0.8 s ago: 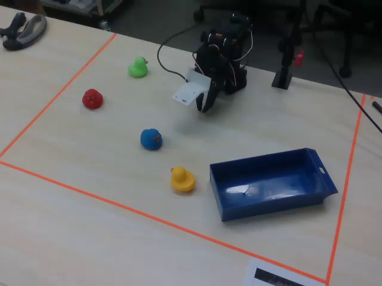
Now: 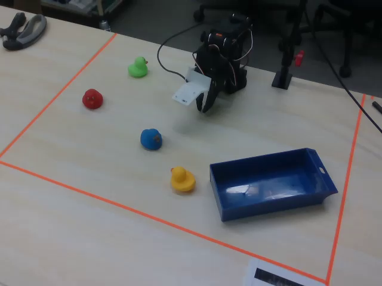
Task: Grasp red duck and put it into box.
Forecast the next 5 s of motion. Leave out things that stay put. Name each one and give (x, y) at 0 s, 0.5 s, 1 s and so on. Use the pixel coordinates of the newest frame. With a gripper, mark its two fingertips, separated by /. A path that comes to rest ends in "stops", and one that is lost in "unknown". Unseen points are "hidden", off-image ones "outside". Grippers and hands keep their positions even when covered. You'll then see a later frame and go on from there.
red duck: (93, 99) (93, 99) (93, 99) (93, 99) (93, 99) (93, 99) (93, 99) (93, 99) (95, 97) (98, 95) (121, 91)
gripper: (201, 112)/(202, 112) (201, 112)/(202, 112) (187, 102)/(190, 104) (153, 65)/(162, 74) (96, 42)/(97, 57) (89, 67)/(87, 82) (95, 85)/(94, 100) (92, 89)/(91, 104) (90, 92)/(88, 107) (88, 92)/(88, 93) (86, 83)/(85, 84)

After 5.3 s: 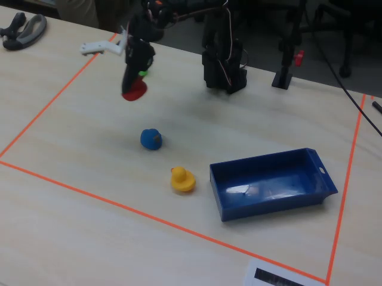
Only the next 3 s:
red duck: (134, 89) (226, 124) (265, 146) (284, 161) (300, 172) stops
gripper: (127, 93)/(127, 94) (222, 137)/(223, 138) (261, 164)/(263, 165) (268, 163)/(293, 173) (209, 112)/(210, 112) (194, 106)/(194, 106) (202, 114)/(202, 114)

